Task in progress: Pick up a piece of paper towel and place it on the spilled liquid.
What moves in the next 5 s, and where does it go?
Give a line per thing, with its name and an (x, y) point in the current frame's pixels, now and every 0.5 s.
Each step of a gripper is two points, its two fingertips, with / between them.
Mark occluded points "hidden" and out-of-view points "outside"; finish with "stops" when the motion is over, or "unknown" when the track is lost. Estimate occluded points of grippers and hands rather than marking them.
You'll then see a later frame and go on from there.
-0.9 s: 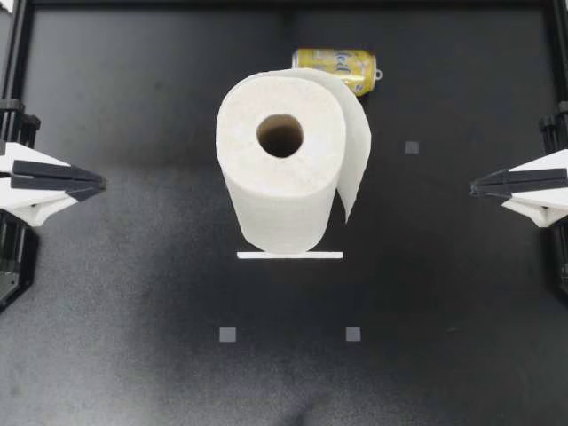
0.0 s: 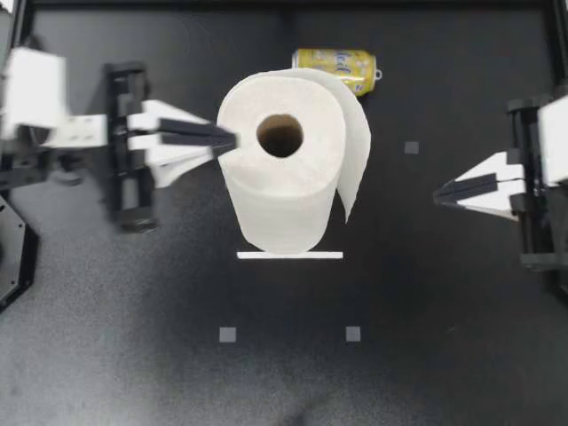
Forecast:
white paper towel sheet: (350, 142) (350, 142) (350, 142) (350, 142) (350, 141) (354, 138) (356, 138) (354, 153) (380, 158) (407, 171) (421, 173)
left gripper: (236, 138)/(236, 144) (253, 135)/(253, 141) (271, 132)/(271, 138) (273, 132)/(272, 138) (275, 132)/(274, 138) (275, 132)/(274, 138) (274, 132)/(273, 138) (272, 132)/(271, 138) (274, 129)/(272, 136) (275, 128)/(273, 134) (269, 124)/(268, 130)
right gripper: (435, 199)/(434, 193) (422, 206)/(422, 201) (408, 213)/(409, 208) (371, 201)/(404, 178) (345, 177)/(395, 146) (340, 145)/(383, 120) (348, 135)/(362, 128) (351, 144)/(357, 140) (400, 151)/(404, 147) (444, 159)/(448, 155) (465, 154)/(468, 149)

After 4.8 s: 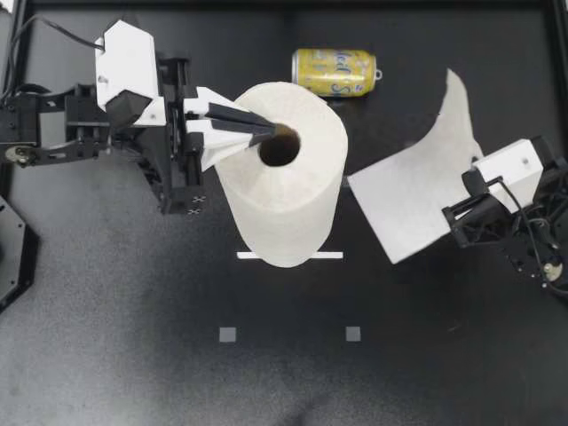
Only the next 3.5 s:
white paper towel sheet: (422, 181) (420, 160) (417, 138) (416, 120) (416, 102) (416, 92) stops
left gripper: (276, 128)/(274, 134) (259, 118)/(258, 125) (241, 108)/(242, 115) (238, 106)/(238, 114) (237, 106)/(238, 114) (236, 106)/(236, 114) (232, 106)/(233, 114) (229, 106)/(230, 114)
right gripper: (469, 164)/(472, 160) (459, 138)/(461, 134) (450, 112)/(450, 107) (439, 91)/(438, 87) (428, 73)/(427, 68) (422, 63)/(425, 54) (422, 67)/(438, 48) (422, 72)/(451, 42)

